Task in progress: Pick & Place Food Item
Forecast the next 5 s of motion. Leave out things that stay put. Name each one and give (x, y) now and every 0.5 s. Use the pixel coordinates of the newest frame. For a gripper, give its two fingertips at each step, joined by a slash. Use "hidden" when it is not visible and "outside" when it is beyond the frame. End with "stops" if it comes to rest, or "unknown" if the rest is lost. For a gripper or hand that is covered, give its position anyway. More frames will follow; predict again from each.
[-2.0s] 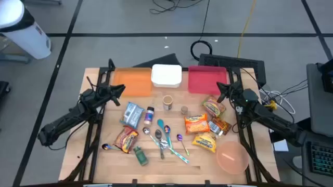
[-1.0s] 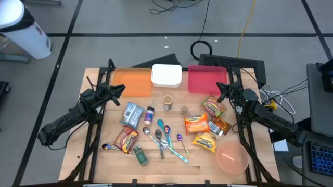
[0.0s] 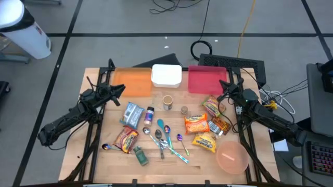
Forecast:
robot's left gripper: (125, 86)/(126, 87) (125, 86)/(126, 87) (122, 81)/(123, 83) (108, 74)/(107, 75) (96, 69)/(95, 70) (116, 70)/(116, 71) (134, 71)/(136, 75) (142, 72)/(145, 75) (148, 70)/(151, 74) (151, 69)/(153, 74) (139, 63)/(139, 69)
robot's right gripper: (218, 82)/(219, 82) (217, 82)/(217, 82) (220, 70)/(220, 70) (192, 66)/(192, 66) (179, 72)/(179, 72) (178, 74)/(178, 74) (176, 77)/(176, 77) (175, 83)/(175, 80) (175, 83)/(175, 81) (175, 81)/(173, 76) (175, 77)/(173, 73)

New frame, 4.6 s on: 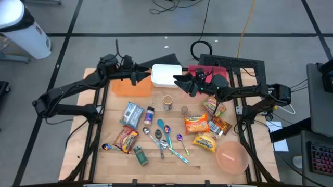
robot's left gripper: (150, 69)/(151, 73) (137, 63)/(137, 69) (136, 67)/(137, 73) (137, 71)/(138, 76) (141, 74)/(141, 79) (146, 80)/(147, 85) (148, 81)/(148, 87) (148, 81)/(148, 87) (148, 83)/(149, 89) (148, 83)/(149, 89) (148, 80)/(149, 86)
robot's right gripper: (175, 81)/(173, 76) (171, 80)/(170, 76) (166, 96)/(168, 86) (162, 102)/(163, 91) (161, 105)/(163, 95) (165, 105)/(167, 95) (167, 105)/(169, 95) (165, 105)/(168, 96) (164, 105)/(167, 97) (163, 104)/(167, 97) (164, 98)/(166, 90)

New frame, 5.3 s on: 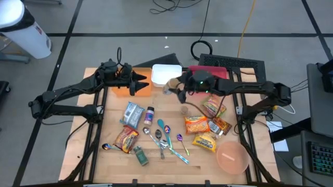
spice jar with tan lid: (171, 86) (189, 76) (198, 71) (193, 69) (193, 66) (201, 65) (198, 66) (195, 68) (194, 69) stops
robot's left gripper: (147, 78)/(149, 84) (147, 78)/(149, 84) (146, 75)/(149, 82) (146, 75)/(149, 81) (141, 67)/(147, 72) (151, 72)/(156, 78) (154, 72)/(158, 77) stops
robot's right gripper: (169, 88)/(172, 80) (187, 75)/(192, 68) (195, 75)/(202, 68) (189, 70)/(195, 65) (190, 67)/(196, 61) (197, 67)/(204, 62) (194, 68)/(200, 63) (191, 69)/(198, 64) (190, 70)/(197, 66) (190, 68)/(197, 65) (190, 70)/(197, 68)

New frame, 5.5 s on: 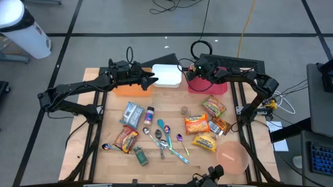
robot's left gripper: (155, 74)/(159, 79) (155, 75)/(159, 79) (156, 76)/(159, 80) (156, 76)/(159, 80) (156, 76)/(159, 80) (143, 82)/(146, 87) (133, 95)/(136, 100) (127, 101)/(132, 105) (131, 97)/(135, 104) (135, 100)/(137, 108) (136, 102)/(137, 110)
robot's right gripper: (190, 71)/(197, 68) (191, 70)/(199, 67) (190, 70)/(198, 67) (191, 66)/(199, 61) (187, 62)/(193, 56) (182, 67)/(186, 62) (179, 89)/(182, 84) (182, 95)/(186, 91) stops

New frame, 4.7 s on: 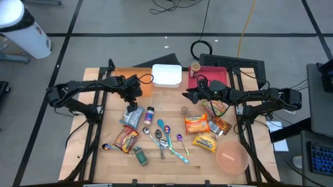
light blue snack bag: (132, 115) (132, 115) (132, 115) (132, 114) (135, 111) (145, 105) (155, 98) (162, 93) stops
robot's left gripper: (136, 101)/(138, 108) (136, 103)/(137, 110) (136, 104)/(137, 109) (136, 106)/(136, 106) (138, 102)/(138, 102) (145, 93)/(145, 93) (155, 88)/(155, 88) (162, 84)/(162, 84) stops
robot's right gripper: (182, 93)/(186, 90) (182, 93)/(186, 90) (182, 93)/(187, 89) (183, 93)/(187, 89) (183, 91)/(188, 87) (183, 90)/(188, 86) (181, 85)/(185, 79) (178, 85)/(183, 78) (168, 90)/(172, 82) (166, 90)/(169, 85) (167, 88)/(168, 87)

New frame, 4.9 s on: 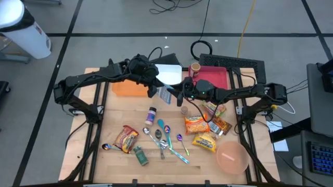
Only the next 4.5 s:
robot's left gripper: (164, 85)/(164, 85) (164, 85)/(164, 86) (164, 83)/(165, 88) (164, 83)/(164, 91) (166, 85)/(166, 93) (166, 86)/(166, 92) (166, 88)/(166, 90) (166, 89)/(166, 89) (165, 88)/(165, 88) (162, 83)/(162, 83)
robot's right gripper: (167, 89)/(169, 86) (168, 88)/(168, 87) (167, 90)/(167, 90) (167, 89)/(167, 89) (167, 89)/(167, 89) (167, 89)/(167, 89) (167, 90)/(167, 90) (167, 90)/(167, 90) (167, 90)/(167, 87) (171, 82)/(172, 77)

